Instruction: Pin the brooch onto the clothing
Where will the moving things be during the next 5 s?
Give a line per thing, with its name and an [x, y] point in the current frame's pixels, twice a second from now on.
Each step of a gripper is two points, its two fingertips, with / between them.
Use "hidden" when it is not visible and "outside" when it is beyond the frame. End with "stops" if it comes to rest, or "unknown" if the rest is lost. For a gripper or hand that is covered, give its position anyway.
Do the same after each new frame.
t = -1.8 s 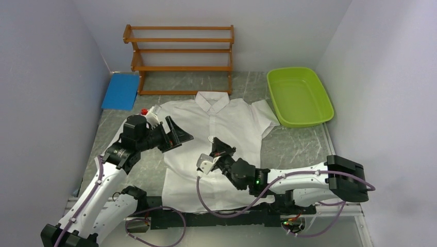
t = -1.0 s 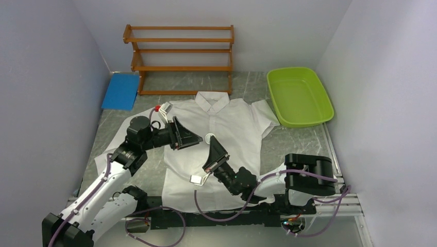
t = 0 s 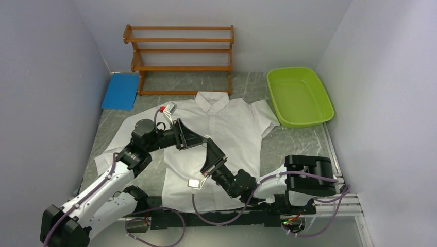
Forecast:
round brooch: [207, 141] [208, 139] [202, 139] [196, 140] [190, 140] [194, 140] [199, 140] [204, 140] [204, 143] stops
robot's left gripper: [205, 140]/[206, 139] [205, 141]/[205, 141] [200, 140]/[200, 140] [182, 138]/[182, 138] [186, 141]/[186, 141] [200, 140]/[200, 140] [201, 140]/[201, 140] [201, 141]/[202, 142] stops
robot's right gripper: [207, 139]/[207, 139] [208, 139]/[208, 138] [206, 140]/[211, 132] [209, 134]/[223, 112] [211, 152]/[217, 132] [209, 150]/[214, 135] [206, 145]/[211, 135] [203, 143]/[207, 134] [204, 140]/[206, 136] [205, 140]/[206, 138] [208, 145]/[213, 134]

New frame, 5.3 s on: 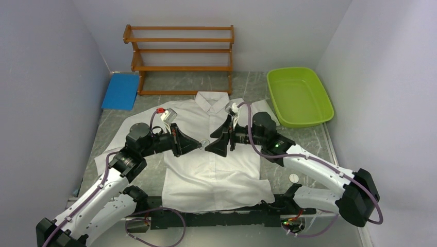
round brooch: [204, 143] [204, 144] [204, 145] [203, 145] [203, 145] [203, 144] [203, 144] [203, 146] [203, 145] [204, 128] [203, 129]
robot's left gripper: [201, 144]/[201, 144] [201, 144]/[201, 144] [200, 144]/[200, 144] [200, 144]/[200, 145] [199, 145]/[199, 145] [200, 144]/[200, 144] [200, 144]/[200, 144] [199, 145]/[200, 145] [199, 145]/[199, 145] [200, 130]/[200, 130] [198, 130]/[198, 130]
robot's right gripper: [205, 147]/[210, 135] [202, 147]/[205, 138] [203, 143]/[203, 142] [203, 143]/[204, 143] [203, 148]/[208, 137] [206, 150]/[215, 134] [198, 148]/[205, 136] [202, 142]/[203, 140] [203, 150]/[211, 135] [212, 142]/[221, 128] [216, 135]/[223, 127]

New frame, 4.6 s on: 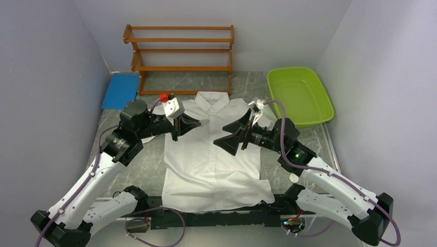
round brooch: [204, 122] [202, 131] [204, 138] [205, 143] [205, 143] [205, 143] [206, 143] [212, 139] [227, 134] [234, 129] [234, 127]
robot's left gripper: [200, 123]/[200, 123] [198, 134]/[198, 134] [199, 139]/[199, 139] [201, 145]/[201, 145] [201, 144]/[201, 144] [200, 143]/[200, 143] [200, 142]/[200, 142] [199, 126]/[203, 149] [203, 125]/[214, 133] [218, 129]/[221, 132] [227, 130]/[228, 131]
robot's right gripper: [214, 140]/[223, 127] [215, 134]/[222, 128] [209, 134]/[213, 133] [204, 135]/[206, 135] [202, 137]/[205, 137] [202, 137]/[203, 138] [203, 137]/[203, 137] [212, 132]/[212, 132] [231, 130]/[231, 130] [236, 124]/[236, 124] [236, 122]/[236, 122]

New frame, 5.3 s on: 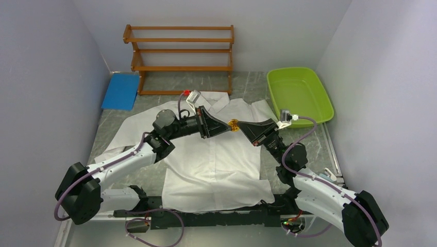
round brooch: [234, 125] [220, 133] [206, 142] [195, 146] [192, 140] [190, 137] [192, 139] [195, 144] [196, 146] hidden hidden
robot's left gripper: [231, 127]/[231, 127] [223, 130]/[223, 131] [200, 146]/[200, 146] [189, 144]/[189, 144] [189, 140]/[189, 140] [186, 136]/[186, 136] [189, 138]/[189, 138] [192, 144]/[192, 144] [192, 147]/[192, 147] stops
robot's right gripper: [237, 122]/[237, 121] [232, 125]/[240, 116] [227, 148]/[233, 128] [217, 159]/[223, 136] [203, 159]/[207, 147] [198, 153]/[201, 145] [194, 152]/[196, 146] [193, 149]/[195, 145] [193, 152]/[194, 149] stops

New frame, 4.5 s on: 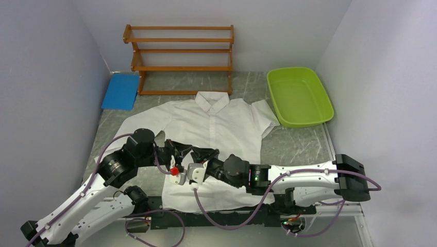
round brooch: hidden hidden hidden [225, 128] [227, 129] [232, 131] [232, 131] [229, 127] [222, 126] [218, 130] [217, 132]
robot's left gripper: [192, 148]/[192, 148] [191, 149]/[191, 149] [184, 134]/[184, 156] [171, 128]/[185, 146] [188, 143]/[204, 144] [207, 150]/[222, 150] [208, 155]/[211, 156] [206, 160]/[207, 160] [193, 163]/[208, 165] stops
robot's right gripper: [191, 152]/[192, 148] [191, 150]/[191, 149] [204, 135]/[204, 135] [221, 123]/[221, 122] [229, 123]/[229, 122] [233, 126]/[233, 126] [235, 127]/[235, 127] [233, 123]/[233, 123] [220, 122]/[220, 122] [214, 126]/[214, 127] [216, 129]/[216, 129]

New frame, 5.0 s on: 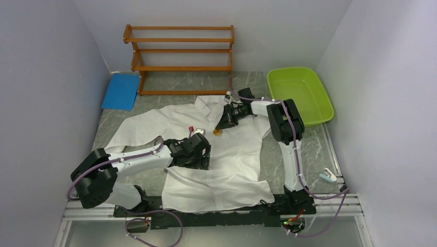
round brooch: [217, 132] [224, 128] [231, 124] [233, 123] [235, 123] hidden hidden hidden hidden hidden [229, 125]
robot's left gripper: [190, 164]/[207, 166] [190, 166]/[205, 168] [190, 164]/[205, 166] [197, 152]/[211, 156] [223, 128]/[233, 134] [228, 123]/[237, 131] [229, 121]/[237, 128] [236, 121]/[239, 124] [235, 122]/[235, 122] [235, 123]/[235, 124] [229, 125]/[229, 125]
robot's right gripper: [217, 129]/[217, 129] [223, 127]/[223, 127] [231, 119]/[231, 119] [235, 119]/[235, 119] [235, 119]/[235, 119] [236, 119]/[237, 119] [236, 119]/[237, 119] [237, 118]/[237, 118] [234, 114]/[243, 115] [242, 111]/[254, 110] [241, 124]/[252, 113]

